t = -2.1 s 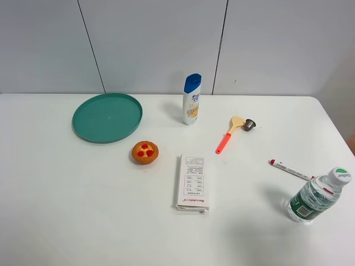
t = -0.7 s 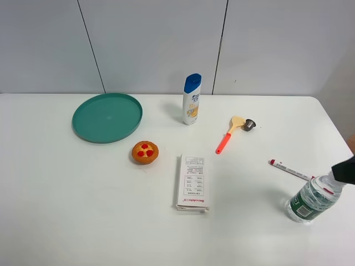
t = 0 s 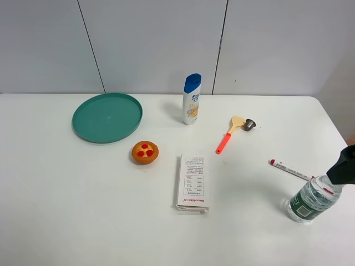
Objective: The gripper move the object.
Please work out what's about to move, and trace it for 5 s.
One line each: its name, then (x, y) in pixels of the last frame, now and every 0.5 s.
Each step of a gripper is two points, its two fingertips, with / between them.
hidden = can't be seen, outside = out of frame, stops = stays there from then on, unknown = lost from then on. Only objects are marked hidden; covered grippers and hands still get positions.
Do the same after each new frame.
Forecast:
black robot gripper: (330, 181)/(342, 156) (323, 204)/(332, 179) (318, 210)/(325, 185) (314, 202)/(322, 177) (311, 194)/(318, 169) (319, 187)/(327, 161) (323, 186)/(331, 159) (324, 185)/(332, 157) (326, 183)/(334, 156) (326, 185)/(333, 158) (328, 181)/(336, 155)

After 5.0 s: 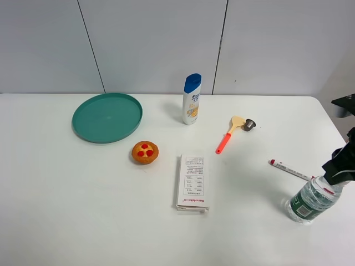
clear water bottle with green label: (317, 196) (320, 175) (310, 129) (277, 95) (239, 85) (229, 93) (228, 94) (224, 99) stops
black robot gripper: (328, 182)/(336, 156) (333, 159)/(342, 135) (323, 110)/(332, 93) (287, 74)/(301, 65) (244, 65)/(258, 60) (230, 75)/(244, 70) (228, 76)/(242, 70) (224, 82)/(237, 76) (216, 80)/(240, 69) (255, 86)/(277, 76) (309, 95)/(324, 86)

